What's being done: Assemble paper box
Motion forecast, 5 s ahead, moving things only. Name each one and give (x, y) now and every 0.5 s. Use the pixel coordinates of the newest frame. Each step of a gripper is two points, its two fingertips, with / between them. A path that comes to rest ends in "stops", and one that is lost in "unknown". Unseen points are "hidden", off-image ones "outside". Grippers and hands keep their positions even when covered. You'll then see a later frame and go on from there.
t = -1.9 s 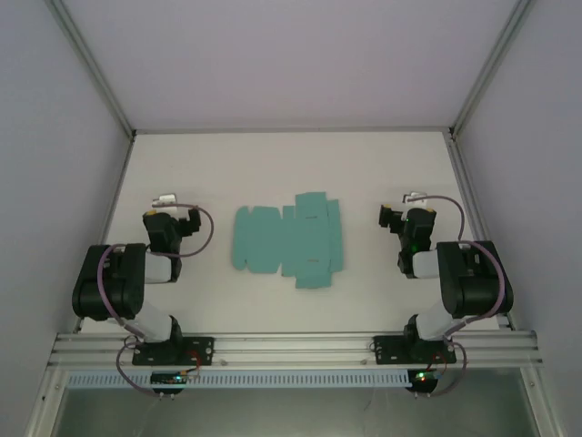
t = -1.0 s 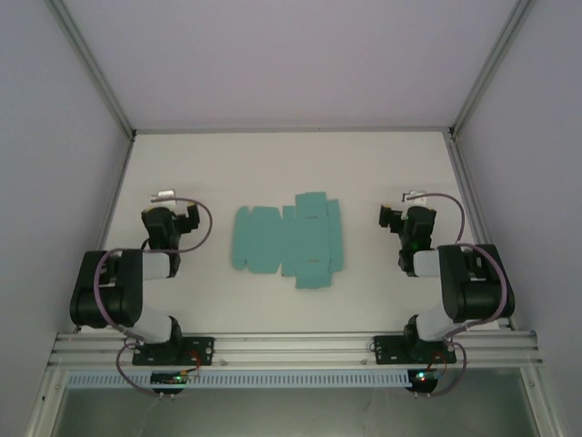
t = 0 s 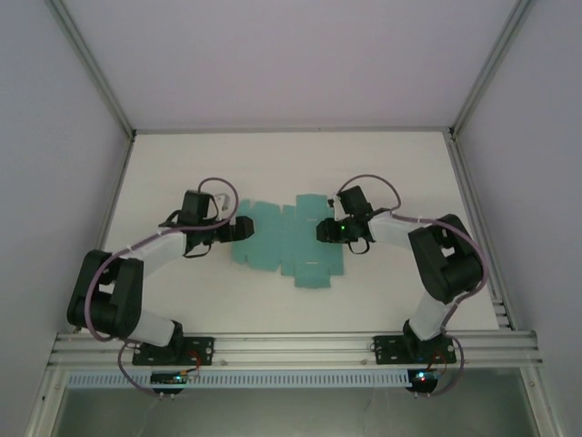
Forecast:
teal paper box: (289, 239) (289, 218) (289, 198) (288, 178) (286, 177) (292, 196) (284, 222) (288, 238) stops
robot's left gripper: (228, 228)/(253, 225) (251, 224)/(260, 222) (252, 204)/(252, 204) (243, 178)/(243, 178) (240, 180)/(241, 180) (201, 212)/(225, 202) (235, 203)/(255, 198) (248, 175)/(270, 171) (266, 195)/(279, 193) (282, 195)/(287, 194) (281, 198)/(285, 196)
robot's right gripper: (318, 232)/(327, 232) (319, 224)/(327, 224) (324, 210)/(344, 209) (342, 190)/(358, 190) (342, 187)/(342, 187) (339, 198)/(339, 198) (324, 205)/(325, 205) (314, 205)/(314, 204) stops

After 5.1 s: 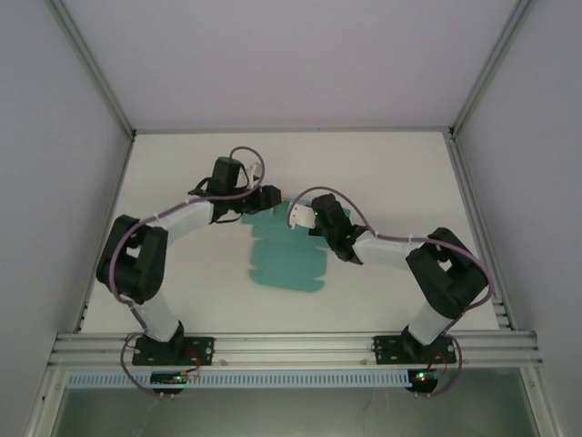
teal paper box: (291, 240) (290, 228) (290, 229) (293, 230) (293, 229) (286, 226) (288, 225) (288, 221) (292, 224) (296, 225) (298, 226)
robot's left gripper: (274, 200)/(284, 197) (224, 215)/(249, 210) (243, 215)/(256, 213) (256, 210)/(256, 210) (270, 216)/(270, 216) (283, 222)/(284, 223) (264, 200)/(286, 212) (191, 200)/(220, 191) (203, 200)/(231, 193) (244, 203)/(262, 205) (249, 215)/(264, 219)
robot's right gripper: (313, 201)/(313, 201) (322, 194)/(322, 194) (323, 198)/(323, 198) (325, 199)/(325, 199) (329, 199)/(329, 199) (320, 199)/(320, 199) (322, 196)/(322, 196) (308, 182)/(308, 182) (304, 189)/(304, 189) stops

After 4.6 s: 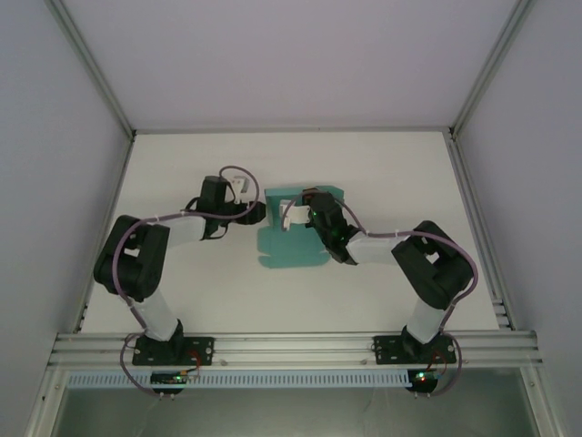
teal paper box: (297, 225) (298, 227) (298, 229) (295, 229) (294, 231) (292, 233) (291, 236) (291, 235) (287, 230) (274, 215) (277, 217)
robot's left gripper: (249, 204)/(266, 206) (250, 214)/(264, 218) (261, 208)/(273, 213) (270, 203)/(270, 203) (270, 200)/(270, 200) (277, 205)/(278, 206) (277, 206)/(278, 207) (272, 205)/(277, 208) (279, 202)/(279, 202) (260, 190)/(261, 190) (264, 198)/(265, 198)
robot's right gripper: (306, 188)/(306, 188) (307, 193)/(307, 193) (308, 202)/(308, 201) (305, 202)/(305, 202) (308, 218)/(324, 189) (296, 179)/(318, 164) (284, 200)/(303, 185) (284, 201)/(302, 185) (288, 199)/(308, 183) (314, 208)/(334, 196) (317, 198)/(317, 197)

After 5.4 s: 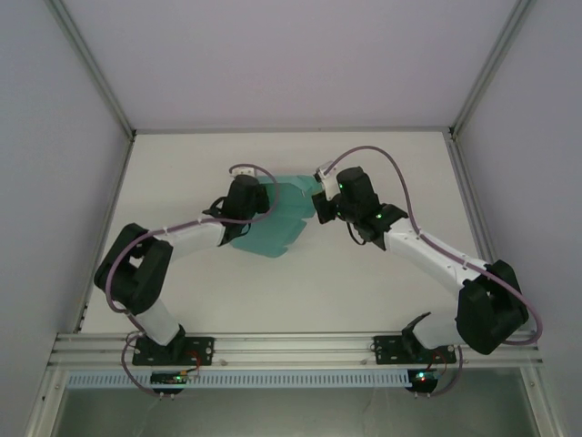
robot's left gripper: (259, 188)/(260, 188) (262, 197)/(263, 197) (258, 206)/(263, 206) (258, 203)/(259, 203) (250, 197)/(250, 197) (251, 197)/(251, 197) (252, 196)/(253, 196) (251, 194)/(252, 194) (251, 195)/(252, 195) (252, 195)/(252, 195) (247, 196)/(248, 196)
robot's right gripper: (315, 193)/(316, 192) (317, 202)/(317, 201) (314, 210)/(314, 210) (313, 210)/(314, 209) (315, 207)/(338, 199) (317, 185)/(347, 174) (297, 190)/(326, 179) (313, 196)/(344, 187) (316, 220)/(346, 211) (302, 204)/(330, 192) (297, 206)/(324, 192)

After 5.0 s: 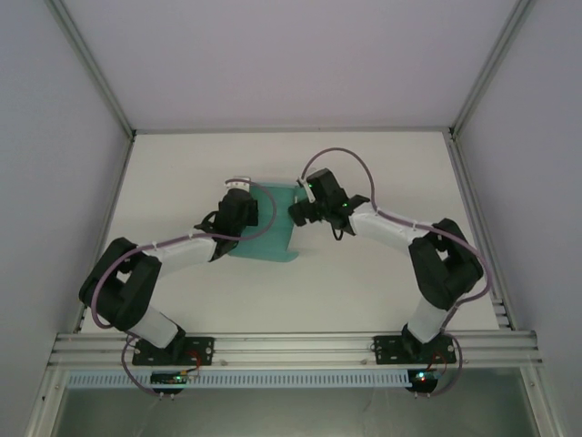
teal paper box: (270, 220) (271, 202) (269, 188) (267, 181) (269, 188) (268, 203) (270, 208) (281, 203) (288, 199) (290, 196) (293, 195)
robot's left gripper: (247, 196)/(248, 196) (241, 181)/(242, 181) (242, 169)/(243, 169) (241, 154)/(241, 154) (246, 163)/(247, 163) (252, 177)/(252, 177) (256, 182)/(257, 182) (255, 181)/(256, 181) (259, 178)/(259, 178) (259, 181)/(260, 181) (262, 182)/(263, 182)
robot's right gripper: (296, 206)/(324, 192) (319, 199)/(348, 199) (296, 199)/(300, 200) (291, 185)/(291, 185) (314, 187)/(330, 188) (335, 186)/(356, 182) (306, 195)/(318, 188) (299, 189)/(308, 185) (310, 172)/(311, 172) stops

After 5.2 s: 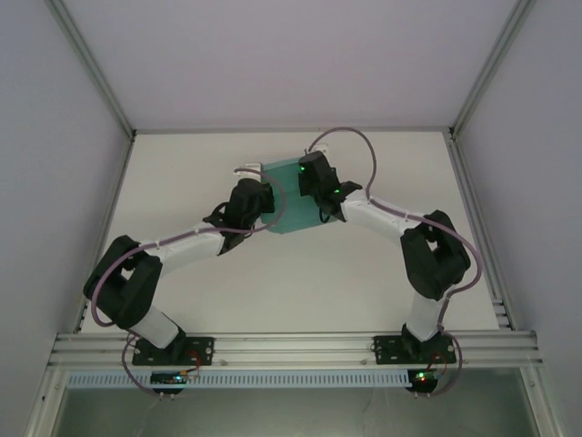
teal paper box: (295, 194) (287, 196) (279, 197) (281, 217) (285, 241) (286, 243) (287, 240) (288, 237) (289, 228) (290, 218) (290, 211)
robot's left gripper: (264, 182)/(265, 182) (265, 180)/(266, 180) (255, 175)/(256, 175) (276, 205)/(277, 206) (288, 228)/(288, 229) (292, 214)/(292, 220) (294, 190)/(297, 221) (203, 149)/(239, 157) (174, 204)/(206, 195) (178, 200)/(210, 191) (190, 196)/(220, 188)
robot's right gripper: (315, 170)/(317, 170) (314, 165)/(316, 165) (294, 178)/(325, 168) (344, 193)/(375, 192) (358, 204)/(389, 208) (361, 210)/(392, 214) (358, 207)/(388, 208) (302, 203)/(320, 186) (288, 220)/(294, 208) (308, 213)/(312, 211) (305, 240)/(316, 240)

